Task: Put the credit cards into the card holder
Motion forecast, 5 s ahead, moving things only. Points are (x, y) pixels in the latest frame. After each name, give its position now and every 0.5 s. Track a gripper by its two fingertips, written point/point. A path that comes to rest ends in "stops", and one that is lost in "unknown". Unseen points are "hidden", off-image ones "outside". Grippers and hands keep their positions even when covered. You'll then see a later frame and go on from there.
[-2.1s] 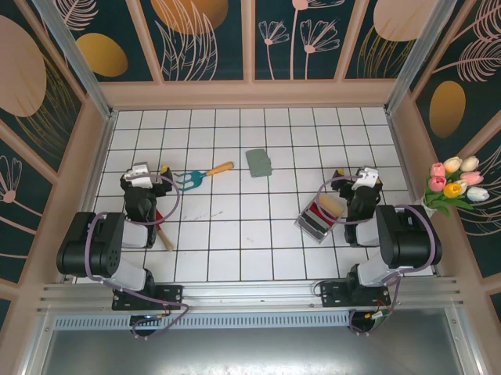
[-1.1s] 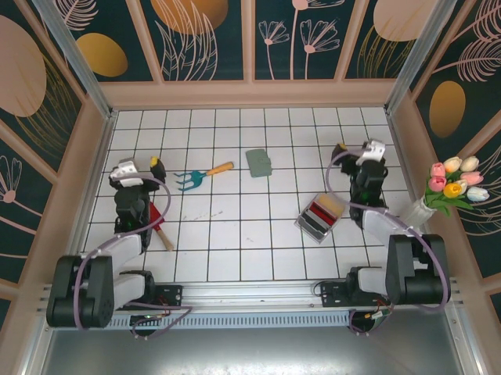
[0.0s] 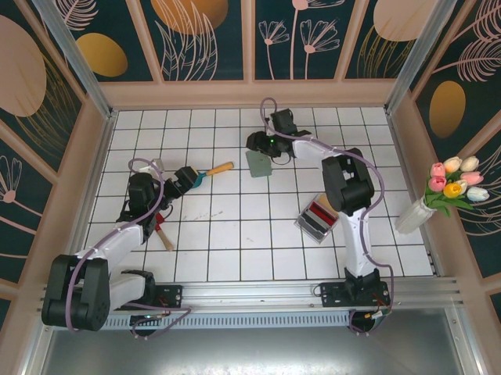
green card holder: (258, 162) (250, 196) (244, 223) (244, 227) (245, 225) (245, 223) (244, 223) stops
robot's left gripper: (180, 182)/(195, 171) (185, 189)/(199, 178) (208, 210)/(219, 202) (230, 222)/(241, 216) (234, 223)/(241, 219) (239, 217)/(239, 217) (237, 218)/(238, 218) (235, 217)/(236, 217) (234, 218)/(235, 218) (234, 218)/(235, 218) (220, 223)/(235, 216)
robot's right gripper: (249, 145)/(260, 149) (245, 171)/(255, 174) (243, 202)/(252, 205) (253, 222)/(257, 222) (256, 226)/(259, 226) (252, 217)/(261, 218) (246, 221)/(253, 221) (270, 213)/(275, 213) (247, 213)/(263, 214) (256, 221)/(263, 221) (253, 213)/(253, 213)

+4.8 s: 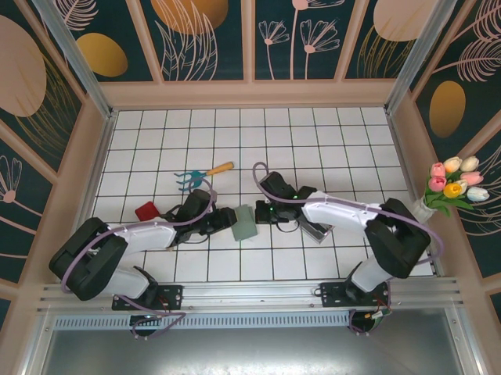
green card holder: (243, 223) (237, 221) (236, 224) (238, 223) (238, 221) (244, 219) (242, 221) (243, 219) (244, 219) (235, 222) (231, 222)
robot's left gripper: (224, 223)/(235, 218) (224, 213)/(241, 206) (226, 216)/(239, 210) (223, 214)/(239, 208) (223, 219)/(239, 212) (224, 219)/(236, 215) (227, 219)/(229, 218) (230, 215)/(232, 214) (231, 215)/(232, 215) (195, 217)/(207, 209) (167, 221)/(177, 210)
robot's right gripper: (259, 217)/(259, 217) (249, 214)/(250, 214) (246, 214)/(246, 214) (248, 212)/(248, 212) (248, 210)/(248, 210) (256, 210)/(257, 210) (270, 217)/(275, 218) (252, 193)/(256, 194) (242, 216)/(249, 217) (232, 220)/(249, 219) (227, 221)/(249, 217)

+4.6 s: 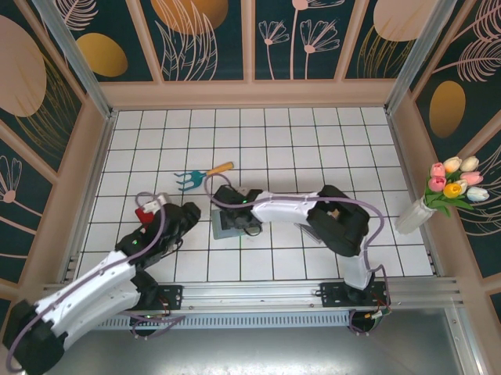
clear box of cards: (319, 217) (319, 217) (319, 217) (319, 217) (311, 206) (303, 194) (295, 190) (285, 191) (280, 191) stops
orange credit card with black stripe: (331, 205) (331, 205) (331, 205) (331, 205) (323, 197) (315, 188) (307, 184) (297, 184) (293, 184) stops
robot's left gripper: (185, 217)/(195, 208) (169, 219)/(180, 208) (228, 197)/(242, 192) (257, 200)/(272, 198) (262, 199)/(277, 196) (268, 198)/(282, 193) (270, 191)/(284, 184) (257, 194)/(271, 186) (254, 193)/(264, 187) stops
robot's right gripper: (230, 222)/(249, 219) (227, 218)/(250, 213) (311, 178)/(335, 191) (313, 214)/(331, 230) (290, 198)/(304, 213) (305, 170)/(320, 181) (304, 177)/(321, 186) (282, 171)/(296, 181) (291, 165)/(310, 168) (288, 171)/(309, 168) (287, 176)/(309, 170)

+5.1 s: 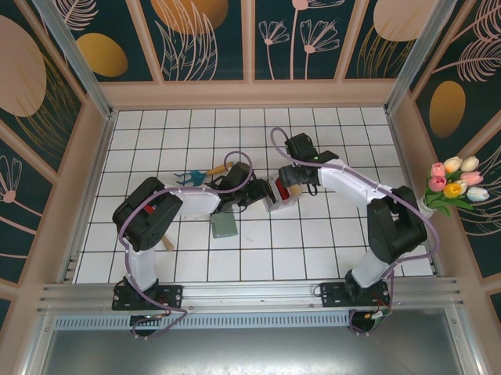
orange credit card with black stripe: (293, 184) (293, 184) (293, 184) (291, 182) (288, 173) (283, 165) (275, 164) (268, 163) (245, 180) (212, 208) hidden
robot's left gripper: (257, 195)/(266, 189) (256, 195)/(266, 190) (257, 194)/(266, 189) (257, 194)/(266, 189) (255, 194)/(266, 189) (244, 166)/(256, 159) (260, 162)/(261, 161) (260, 161)/(260, 161) (218, 177)/(232, 168) (161, 208)/(179, 190) (154, 210)/(172, 192)
robot's right gripper: (288, 178)/(310, 171) (291, 178)/(311, 172) (293, 176)/(305, 172) (294, 173)/(297, 172) (292, 167)/(293, 167) (283, 158)/(283, 158) (273, 154)/(273, 154) (270, 159)/(271, 160) (257, 175)/(257, 175) (212, 205)/(212, 205) (216, 212)/(216, 212)

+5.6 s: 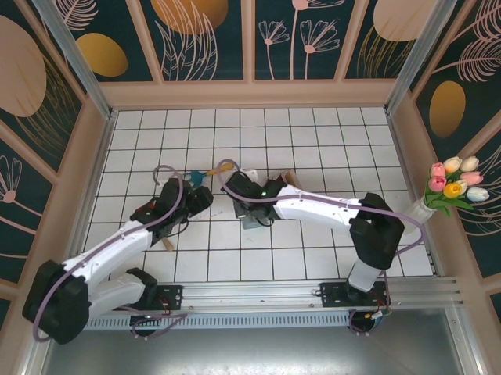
orange credit card with black stripe: hidden hidden (273, 210) (273, 209) (272, 210) (268, 210) (265, 210) (262, 209) (256, 211) (249, 214) (244, 216)
robot's left gripper: (190, 205)/(208, 195) (229, 204)/(246, 198) (235, 212)/(247, 207) (242, 209)/(246, 207) (242, 206)/(243, 206) (239, 209)/(239, 209) (232, 216)/(232, 216) stops
robot's right gripper: (248, 202)/(248, 201) (270, 196)/(271, 196) (274, 201)/(274, 201) (273, 204)/(274, 204) (275, 193)/(275, 193) (259, 198)/(259, 198) (265, 210)/(265, 210) (263, 204)/(263, 204) (257, 209)/(257, 209) (251, 214)/(252, 214) (245, 214)/(250, 215)

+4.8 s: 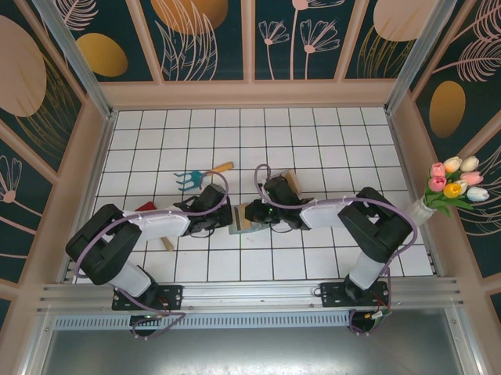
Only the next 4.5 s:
robot's right gripper: (245, 214)/(246, 214) (251, 211)/(259, 211) (250, 217)/(262, 214) (253, 226)/(267, 217) (262, 219)/(270, 214) (261, 215)/(273, 209) (252, 229)/(265, 218) (263, 214)/(269, 210) (265, 207)/(272, 204) (243, 190)/(246, 189)

